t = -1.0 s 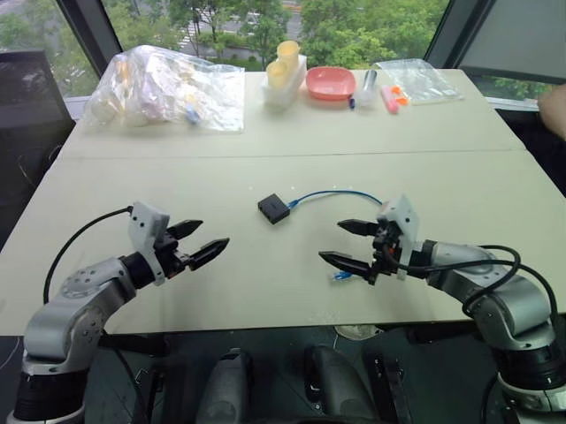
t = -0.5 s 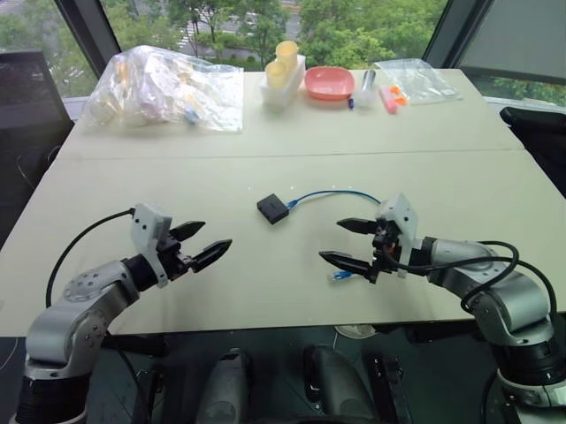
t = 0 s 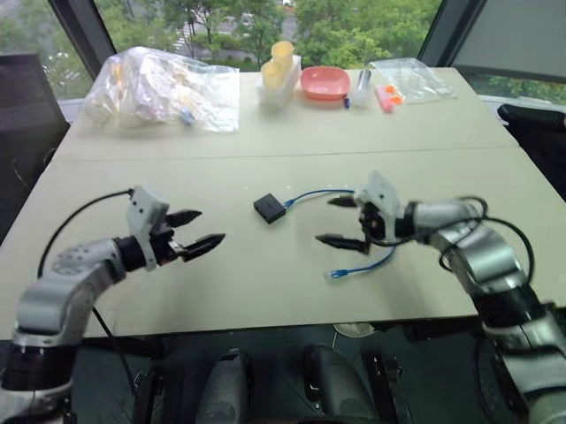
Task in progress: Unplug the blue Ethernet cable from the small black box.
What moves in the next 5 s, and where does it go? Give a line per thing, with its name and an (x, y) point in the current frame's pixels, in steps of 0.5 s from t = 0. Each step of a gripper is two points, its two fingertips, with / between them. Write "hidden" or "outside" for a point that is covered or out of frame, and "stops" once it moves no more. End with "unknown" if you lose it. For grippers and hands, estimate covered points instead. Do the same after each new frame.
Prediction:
small black box: (270, 208) (272, 209) (256, 208) (263, 208) (262, 208) (259, 208) (255, 206) (260, 141) (258, 124) (258, 138) (256, 137)
blue Ethernet cable: (352, 229) (354, 231) (339, 225) (345, 228) (345, 228) (342, 227) (339, 226) (339, 194) (335, 185) (336, 190) (337, 191)
left gripper: (203, 213)/(225, 235) (201, 216)/(217, 241) (200, 230)/(221, 254) (195, 220)/(218, 242) (215, 209)/(234, 231) (209, 223)/(229, 244) (204, 221)/(226, 240) (209, 164)/(229, 175) (252, 132)/(265, 134) (261, 131)/(265, 133) (259, 130)/(263, 130)
right gripper: (327, 202)/(315, 237) (307, 185)/(301, 215) (279, 187)/(286, 216) (296, 178)/(302, 205) (289, 184)/(290, 209) (272, 180)/(274, 213) (269, 195)/(270, 206) (275, 141)/(275, 146) (276, 126)/(274, 132) (277, 137)/(275, 151) (286, 142)/(283, 173)

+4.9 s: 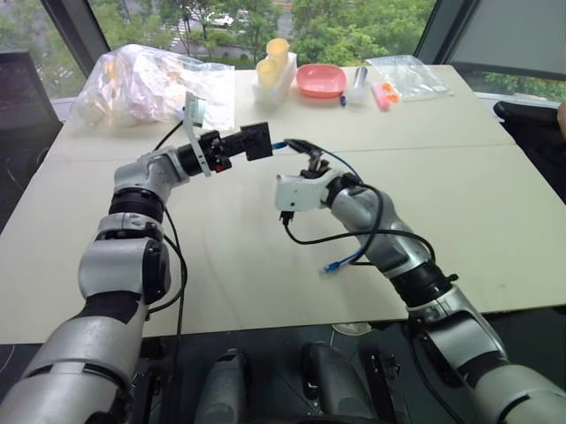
small black box: (256, 141) (254, 117) (264, 127) (270, 133) (267, 136) (259, 135) (259, 140) (259, 139) (253, 137) (230, 139) (249, 160)
blue Ethernet cable: (335, 194) (347, 176) (361, 188) (369, 196) (371, 196) (361, 195) (352, 200) (351, 199) (365, 201) (380, 208) (381, 226)
left gripper: (259, 134)/(264, 136) (256, 111)/(261, 106) (268, 120)/(272, 115) (274, 126)/(279, 122) (271, 129)/(276, 125) (263, 128)/(268, 124) (263, 132)/(268, 128) (263, 131)/(268, 127) (256, 130)/(261, 125) (232, 133)/(237, 130) (254, 151)/(263, 155)
right gripper: (284, 140)/(279, 177) (293, 150)/(298, 157) (289, 141)/(293, 150) (291, 133)/(293, 143) (291, 134)/(293, 142) (283, 133)/(285, 141) (281, 136)/(284, 145) (279, 138)/(282, 144) (289, 137)/(292, 142) (327, 137)/(327, 142) (336, 162)/(324, 170)

